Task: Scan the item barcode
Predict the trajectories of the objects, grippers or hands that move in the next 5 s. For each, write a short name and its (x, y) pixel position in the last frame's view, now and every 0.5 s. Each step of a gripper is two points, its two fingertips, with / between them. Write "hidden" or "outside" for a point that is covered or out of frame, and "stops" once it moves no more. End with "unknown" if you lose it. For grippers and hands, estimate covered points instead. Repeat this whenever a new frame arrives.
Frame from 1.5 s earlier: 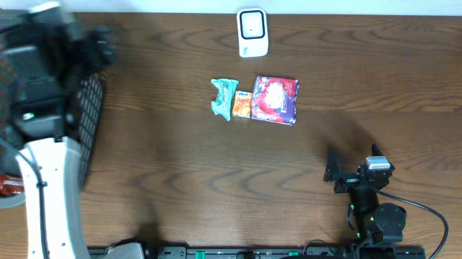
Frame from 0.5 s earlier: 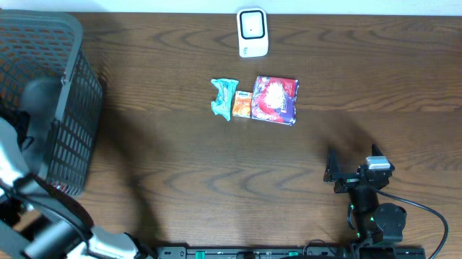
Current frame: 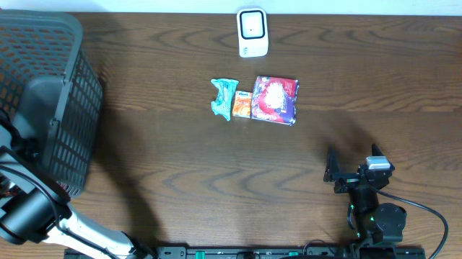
red-orange snack bar: hidden hidden hidden (45, 146) (45, 146) (45, 146) (45, 149) (44, 149) (47, 127) (79, 81) (126, 57)
left gripper: (29, 173)/(18, 180) (29, 173)/(18, 180) (28, 171)/(17, 178) (14, 142)/(6, 148) (14, 133)/(7, 141) (30, 137)/(23, 147) (43, 145)/(37, 156) (41, 143)/(36, 152) (45, 122)/(40, 129) (82, 78)/(76, 84) (133, 57)/(125, 61)

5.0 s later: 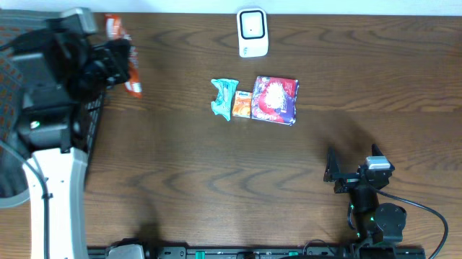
red-orange snack bar: (123, 55) (166, 76) (208, 96) (198, 96) stops
left gripper: (130, 56)/(123, 60) (172, 73)/(164, 75) (214, 90)/(206, 89) (208, 92)/(191, 91) (204, 79)/(192, 81) (179, 78)/(168, 80) (154, 76)/(144, 80) (144, 76)/(134, 79) stops
right gripper: (331, 148)/(375, 145) (331, 148)/(375, 145) (331, 148)/(375, 145) (331, 148)/(375, 145) (331, 148)/(375, 145) (331, 148)/(375, 145) (331, 148)/(375, 145) (333, 152)/(382, 143) (336, 158)/(394, 140) (320, 115)/(352, 116) (287, 107)/(308, 80)

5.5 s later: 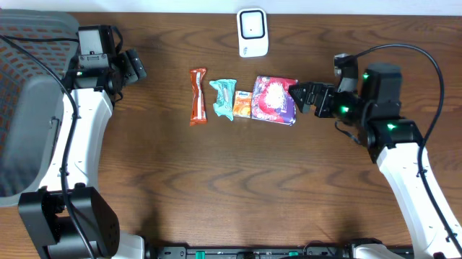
red and purple soft pack: (274, 100) (274, 100) (274, 100) (274, 100) (274, 100) (275, 101) (284, 99) (301, 99) (323, 93) (333, 90) (321, 93)
right gripper: (289, 89)/(298, 96) (290, 94)/(297, 96) (286, 90)/(294, 94) (282, 87)/(290, 92) (279, 87)/(287, 92) (280, 96)/(287, 98) (289, 100)/(294, 100) (303, 103)/(306, 102) (315, 100)/(318, 98) (321, 98)/(324, 95) (309, 101)/(313, 98)

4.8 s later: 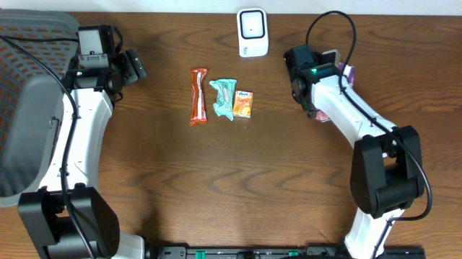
red and purple soft pack: (334, 92) (302, 93) (283, 98) (272, 106) (272, 106) (289, 97) (306, 88) (323, 83) (319, 89) (295, 91) (288, 96)
right gripper: (321, 99)/(325, 96) (290, 103)/(294, 100) (275, 97)/(281, 94) (270, 83)/(280, 83) (289, 89)/(296, 88) (298, 89)/(304, 88) (307, 89)/(312, 88) (315, 91)/(320, 90) (305, 99)/(309, 96) (274, 94)/(281, 93) (277, 81)/(287, 81)

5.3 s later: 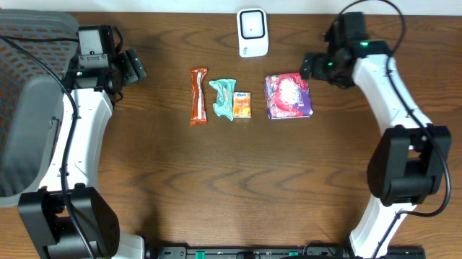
red and purple soft pack: (288, 96) (288, 96) (290, 95) (287, 50) (269, 23) (260, 19) (260, 18) (304, 16) (384, 56) (406, 86) (406, 88)
right gripper: (302, 75)/(310, 73) (294, 79)/(302, 81) (296, 95)/(300, 96) (294, 53)/(298, 56) (272, 33)/(276, 33) (258, 34)/(263, 30) (257, 34)/(262, 30) (306, 27)/(310, 24) (384, 55)/(389, 60) (406, 69)/(411, 79) (398, 68)/(407, 86)

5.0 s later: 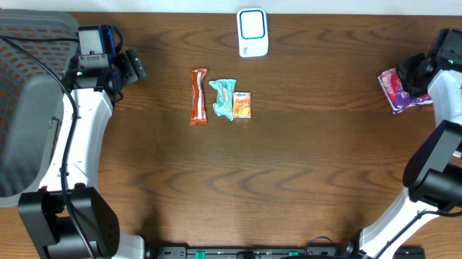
red and purple soft pack: (406, 88) (406, 88) (408, 88) (410, 88) (411, 88) (419, 88) (427, 88) stops
right gripper: (398, 68)/(407, 86) (372, 74)/(380, 85) (369, 76)/(378, 86) (367, 78)/(376, 87) (365, 81)/(374, 88) (371, 82)/(380, 90) (378, 83)/(386, 92) (369, 71)/(378, 76) (307, 71)/(316, 75) (259, 76)/(268, 81) (251, 84)/(259, 88)

